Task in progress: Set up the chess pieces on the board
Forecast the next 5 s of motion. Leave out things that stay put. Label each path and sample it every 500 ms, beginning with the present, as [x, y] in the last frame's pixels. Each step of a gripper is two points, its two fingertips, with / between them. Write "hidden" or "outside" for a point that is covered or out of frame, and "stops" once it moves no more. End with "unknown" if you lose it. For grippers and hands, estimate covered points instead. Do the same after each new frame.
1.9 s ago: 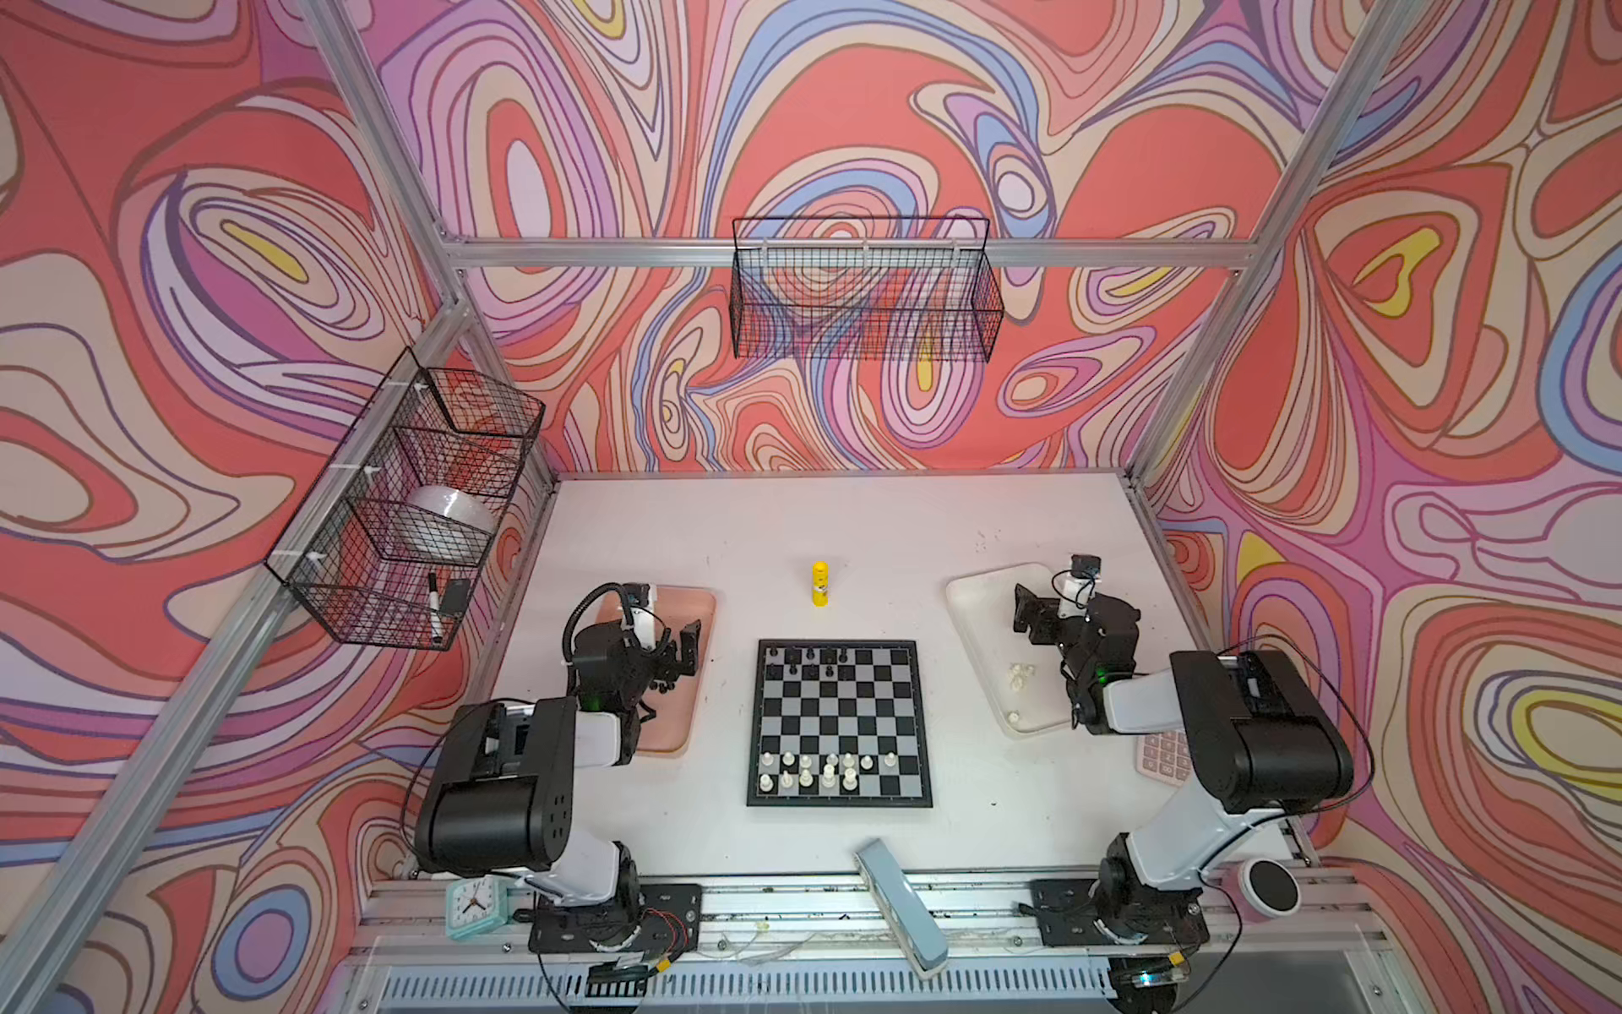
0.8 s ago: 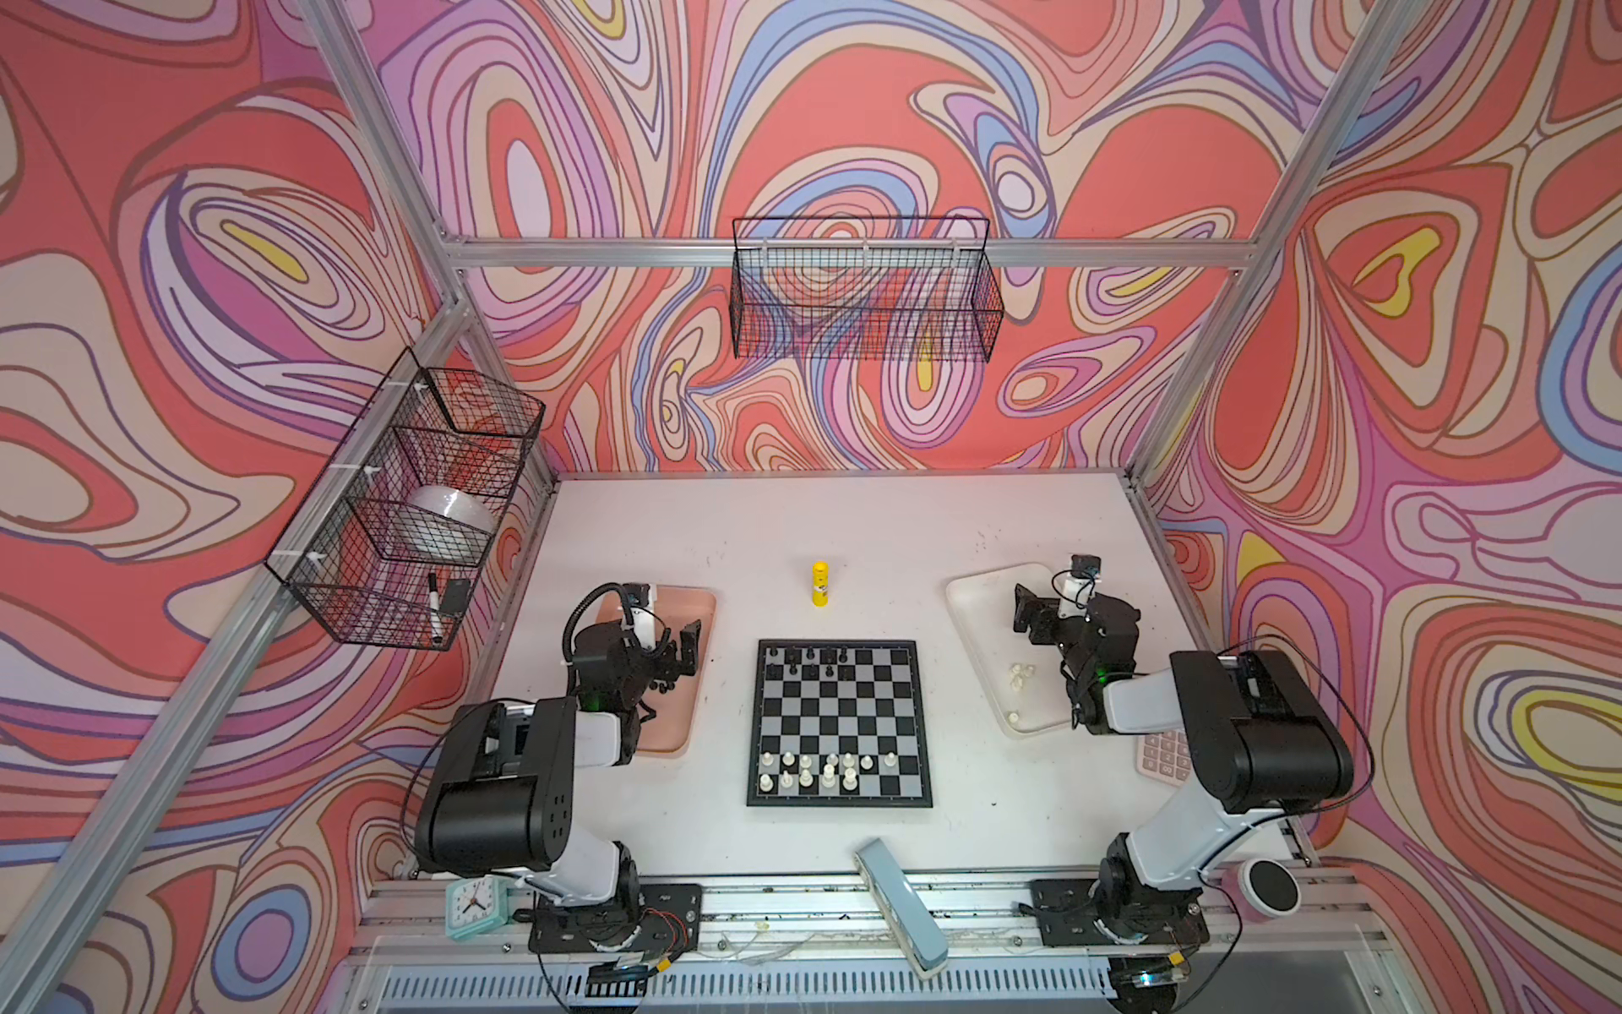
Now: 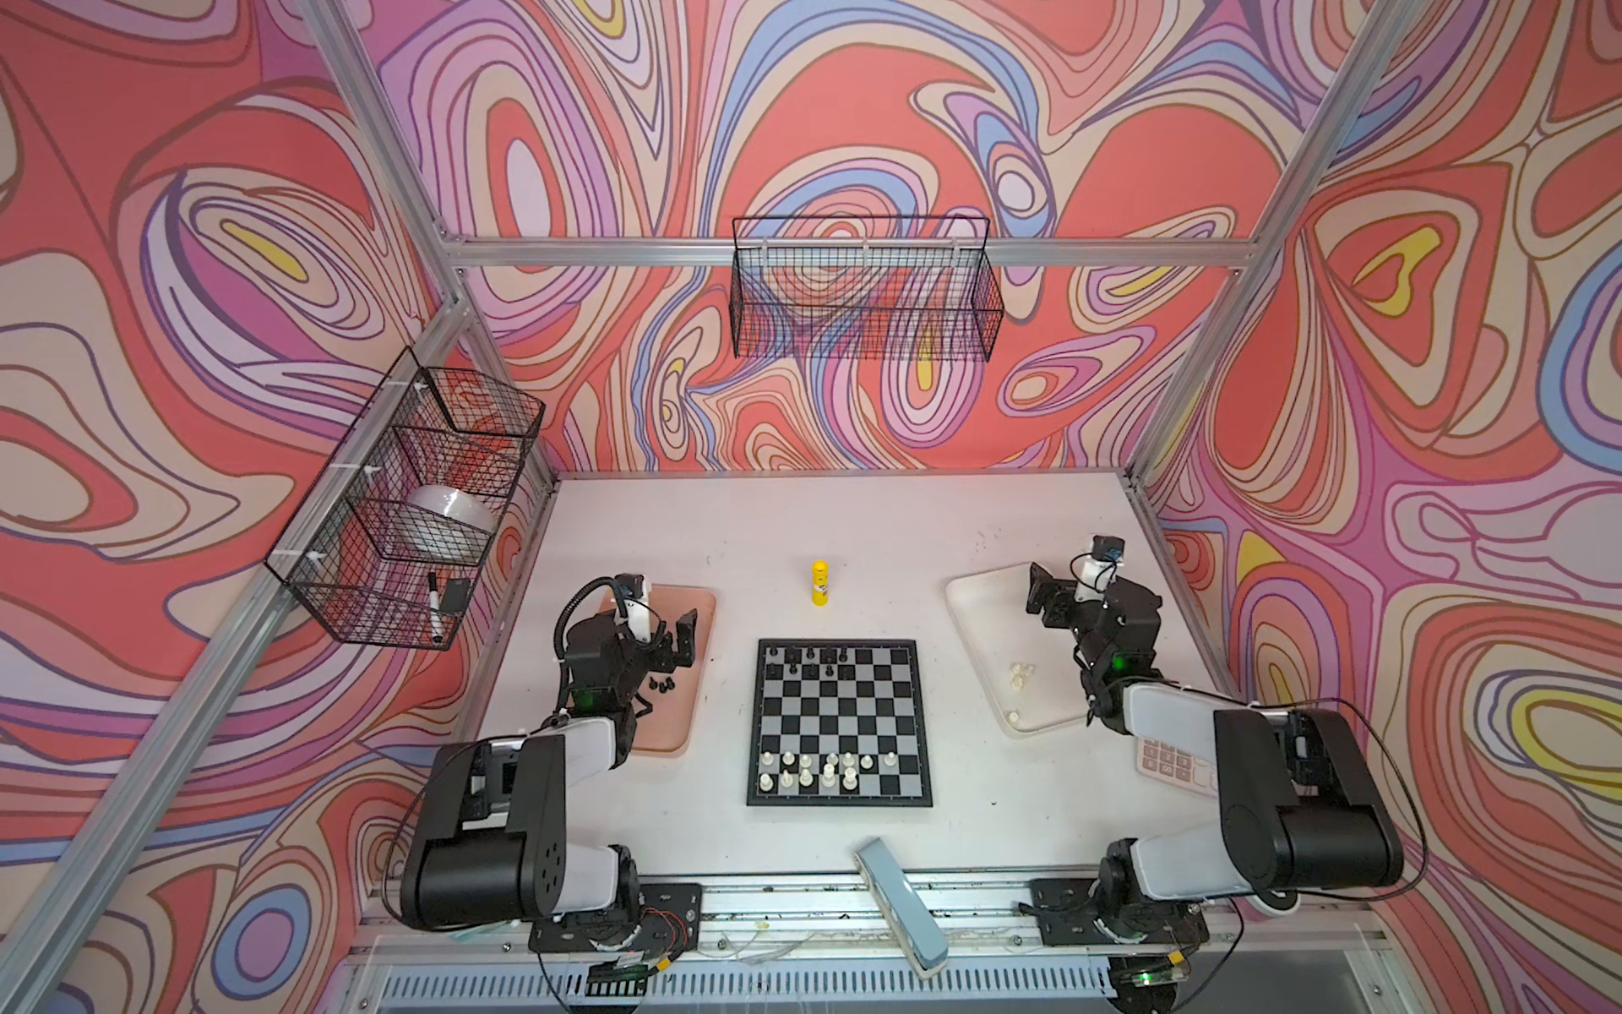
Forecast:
black chess piece: hidden [621, 649] [598, 654] [601, 670] [604, 698] [618, 730] [652, 723] [666, 708] stops
robot's left gripper: [634, 607]/[693, 613] [617, 552]/[680, 561] [611, 568]/[676, 582] [622, 586]/[685, 602] [630, 598]/[691, 614] [643, 594]/[699, 615] [654, 592]/[706, 618] stops
robot's right gripper: [1031, 567]/[1089, 571] [1048, 505]/[1102, 526] [1011, 577]/[1050, 590] [1004, 644]/[1044, 653] [1008, 647]/[1045, 655] [1008, 658]/[1038, 664] [1005, 665]/[1032, 670] [1002, 659]/[1027, 663] stops

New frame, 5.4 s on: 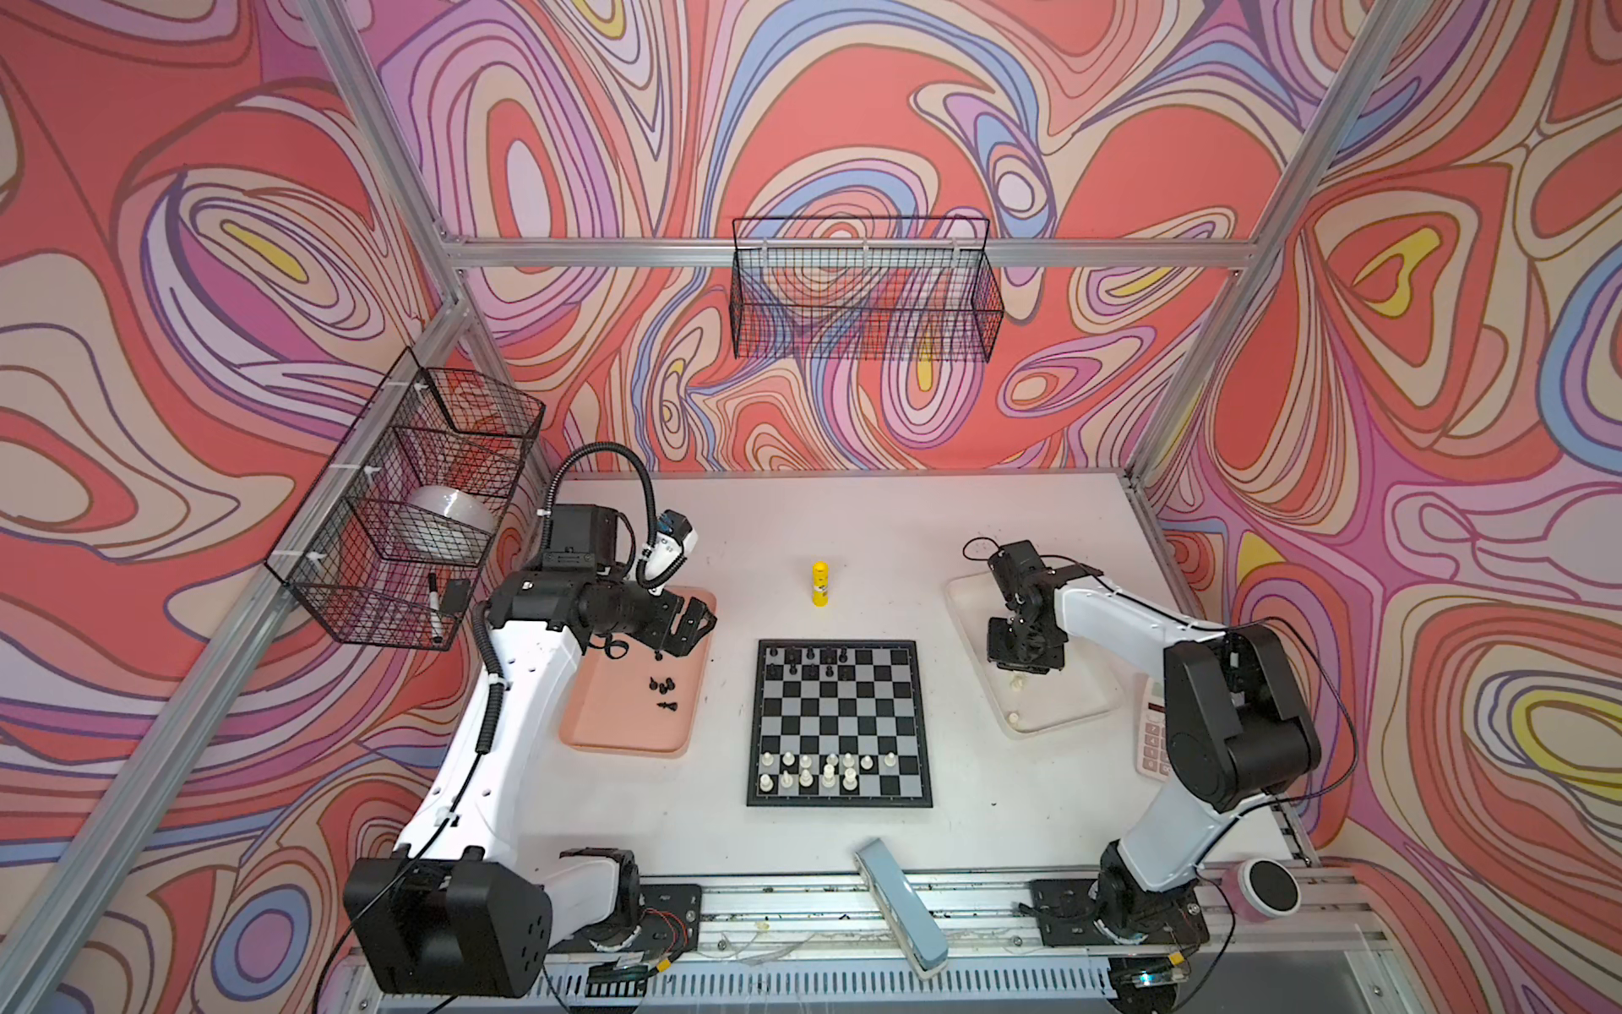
robot's right gripper: [1005, 665]/[1018, 667] [1011, 665]/[1015, 666] [1012, 664]/[1015, 664] [1009, 651]/[1012, 651] [1008, 654]/[1012, 654] [979, 670]/[983, 670] [923, 725]/[927, 724] [878, 761]/[883, 760] [865, 760]/[869, 758] [868, 771]/[872, 770] [866, 774]/[870, 773]

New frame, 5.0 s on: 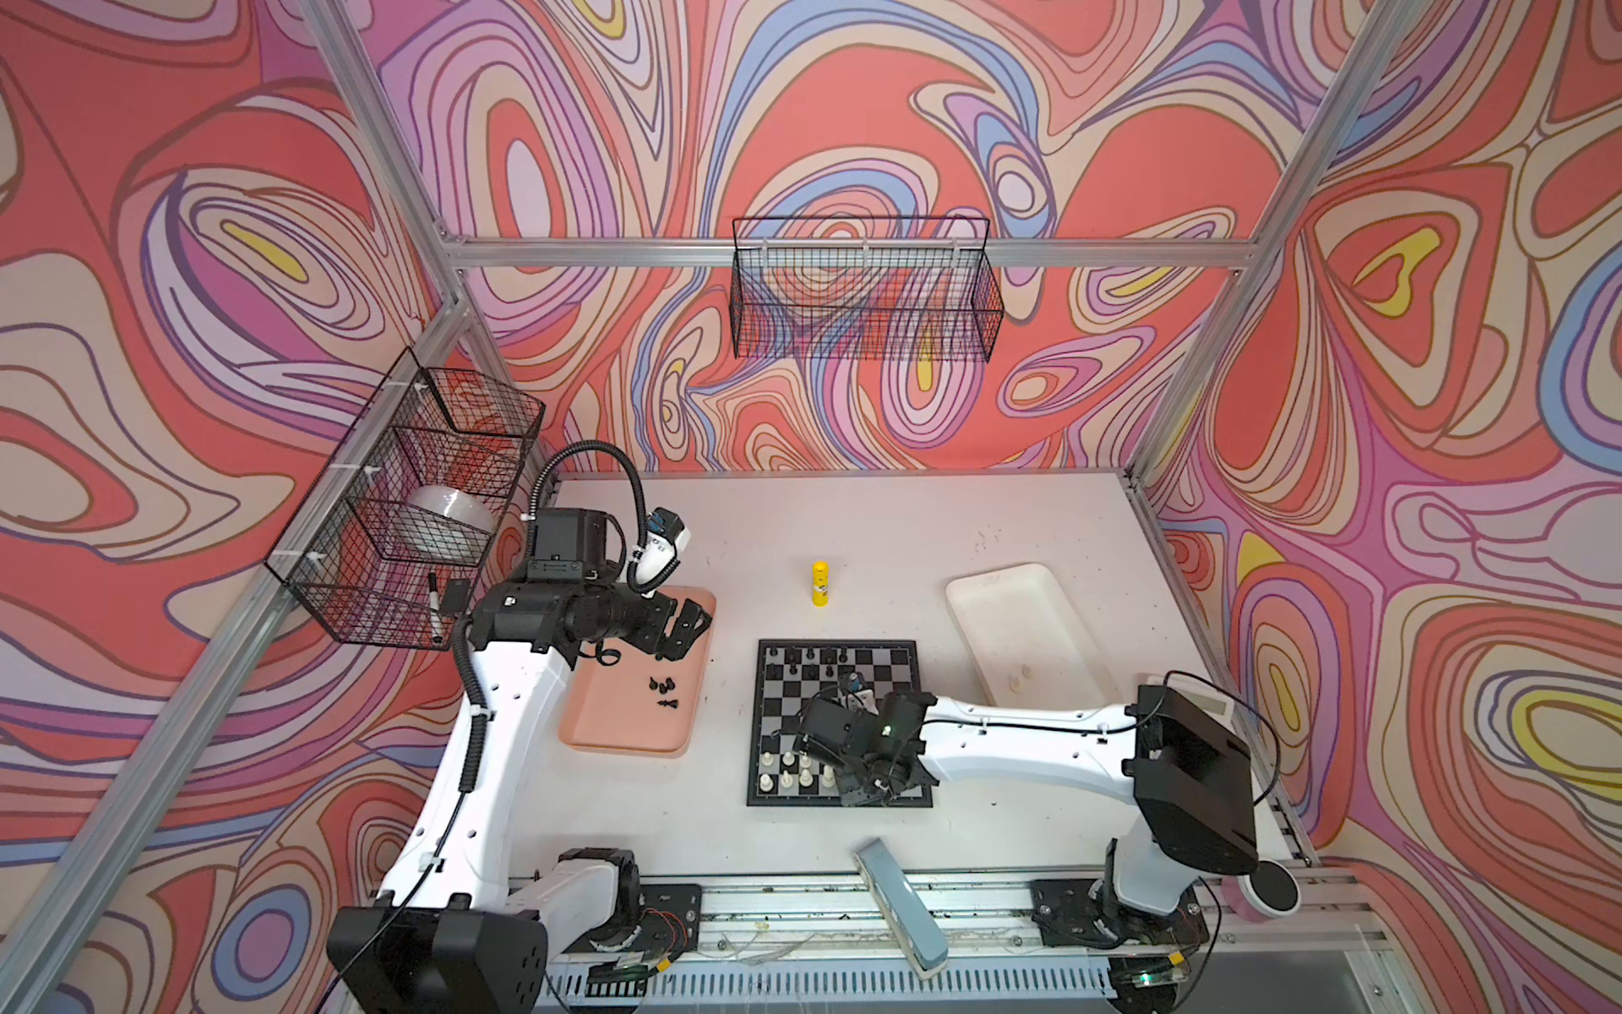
robot's left gripper: [652, 588]/[708, 617] [652, 589]/[708, 618] [652, 589]/[708, 620] [660, 587]/[713, 625] [716, 614]/[751, 661] stops
robot's right gripper: [866, 774]/[870, 773] [864, 776]/[873, 773] [865, 771]/[880, 766] [865, 746]/[889, 738] [976, 633]/[1003, 638] [1018, 642]/[1032, 646] [1016, 676]/[1030, 680] [1015, 679]/[1027, 682] [1017, 681]/[1022, 682] [1021, 679]/[1022, 680] [1006, 672]/[1008, 672]

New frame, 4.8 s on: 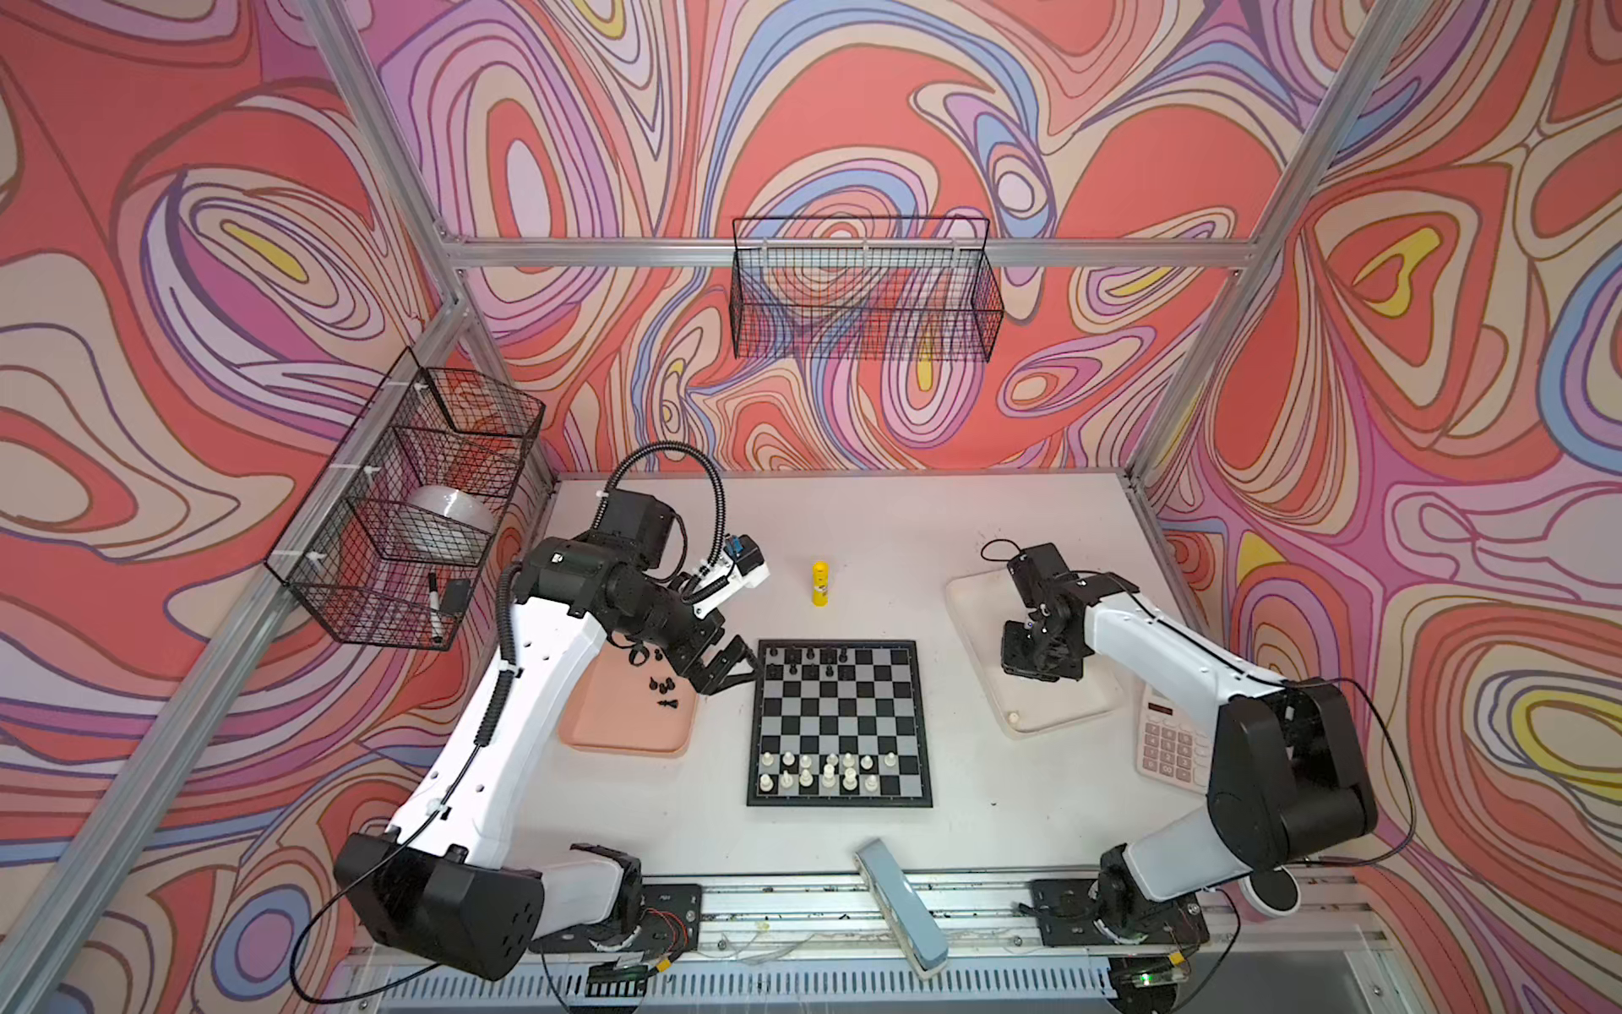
robot's right gripper: [1022, 671]/[1024, 671] [970, 696]/[971, 696] [911, 770]/[913, 770] [895, 790]/[896, 789] [888, 786]/[890, 786] [884, 776]/[886, 775] [888, 779]/[890, 779] [886, 780]/[892, 778] [885, 781]/[897, 777] [883, 754]/[898, 750] [994, 638]/[1007, 641]

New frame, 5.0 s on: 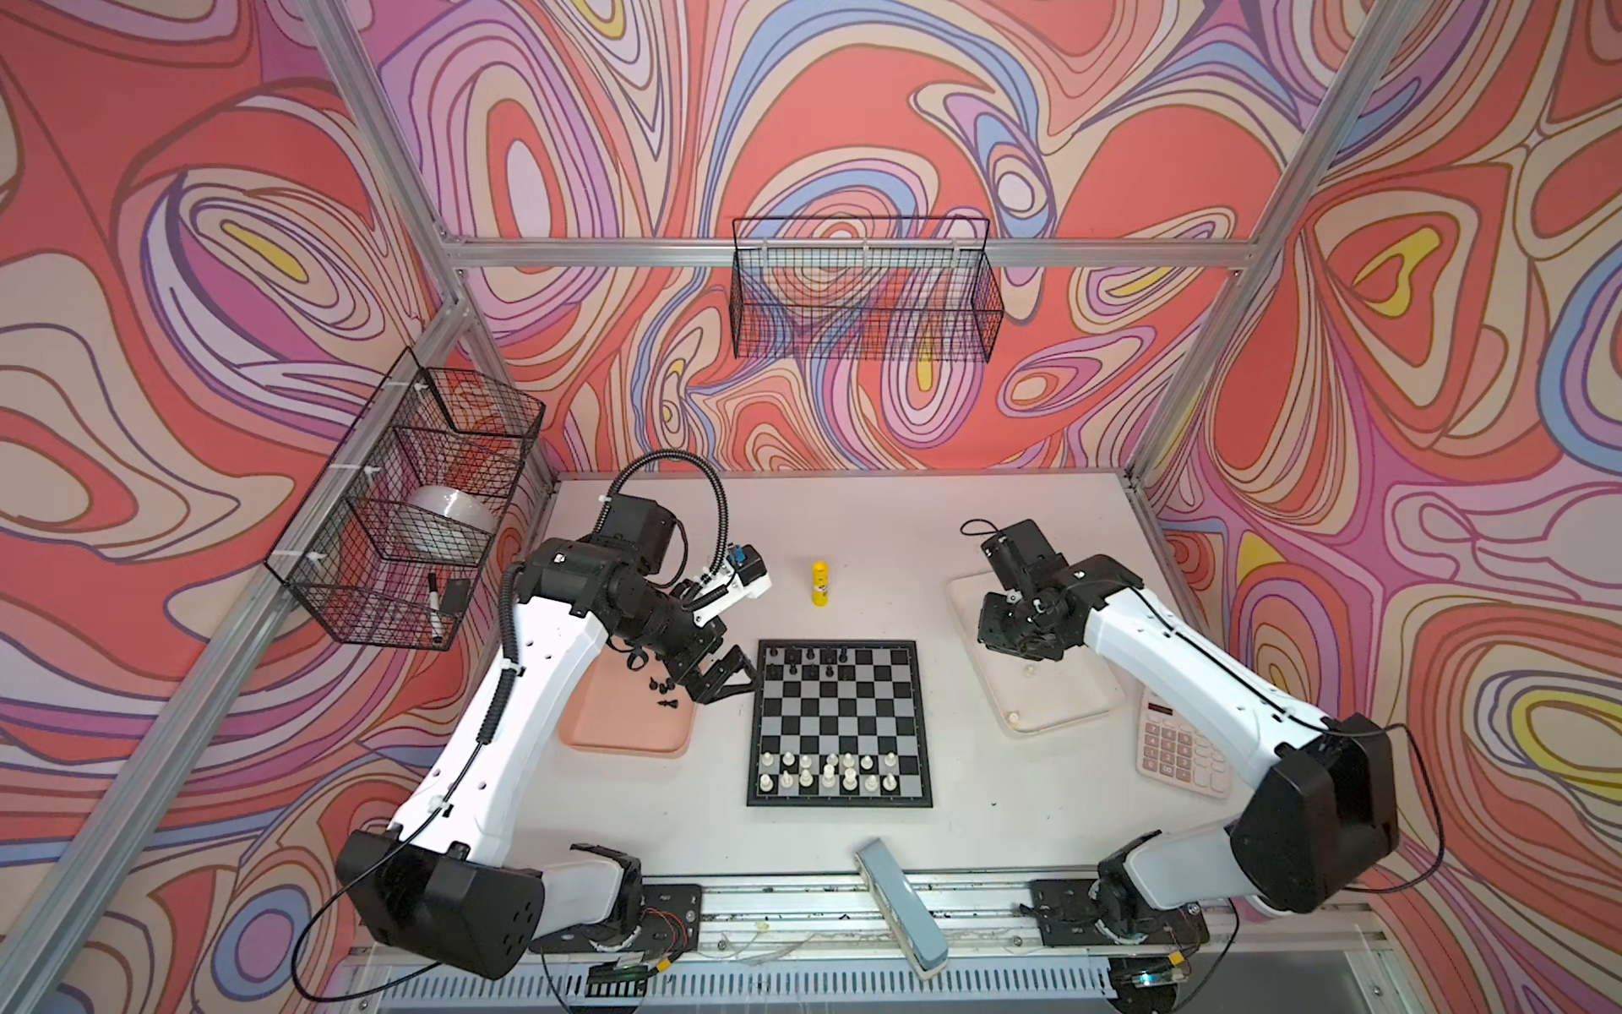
robot's right gripper: [994, 638]/[1007, 641] [1021, 656]/[1033, 659] [1019, 696]/[1034, 700] [1014, 704]/[1030, 709] [1009, 713]/[1024, 717] [1011, 722]/[1022, 726] [1017, 722]/[1023, 724] [1016, 699]/[1022, 700] [1016, 688]/[1022, 689] [976, 695]/[983, 695] [932, 735]/[939, 735]

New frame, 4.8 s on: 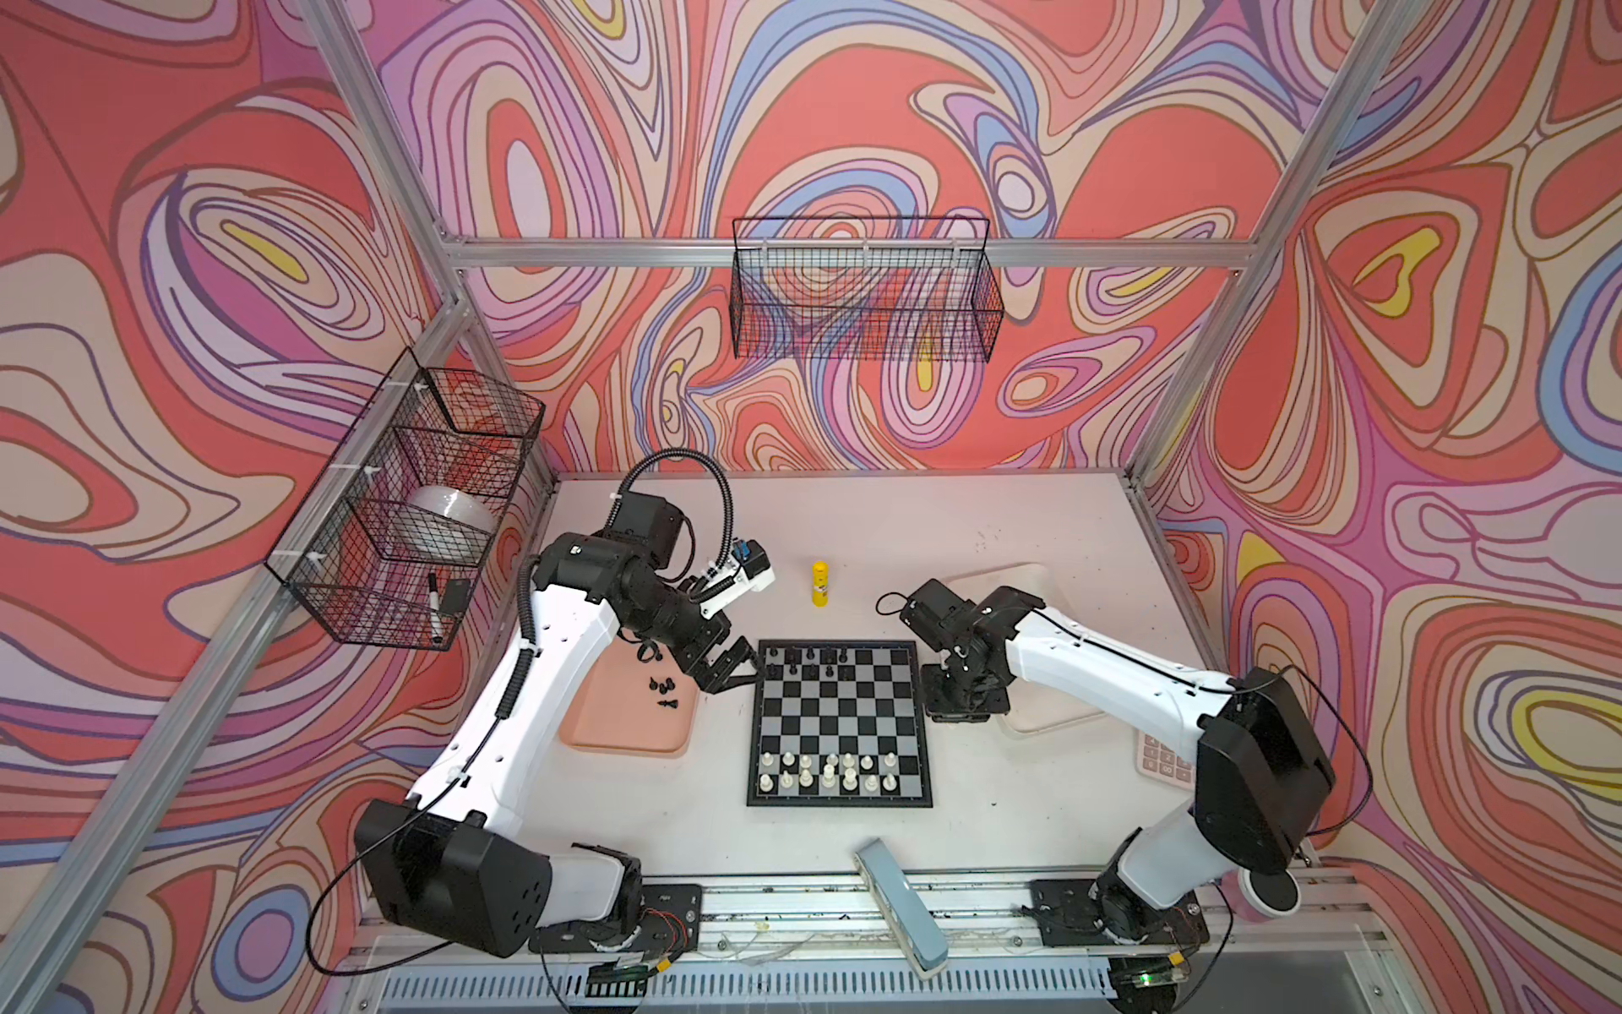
robot's right gripper: [947, 717]/[954, 717] [916, 763]/[922, 763] [908, 782]/[915, 782] [904, 781]/[912, 780] [899, 774]/[914, 772] [900, 767]/[916, 765] [956, 655]/[969, 657] [1026, 641]/[1036, 644] [1025, 657]/[1036, 660] stops

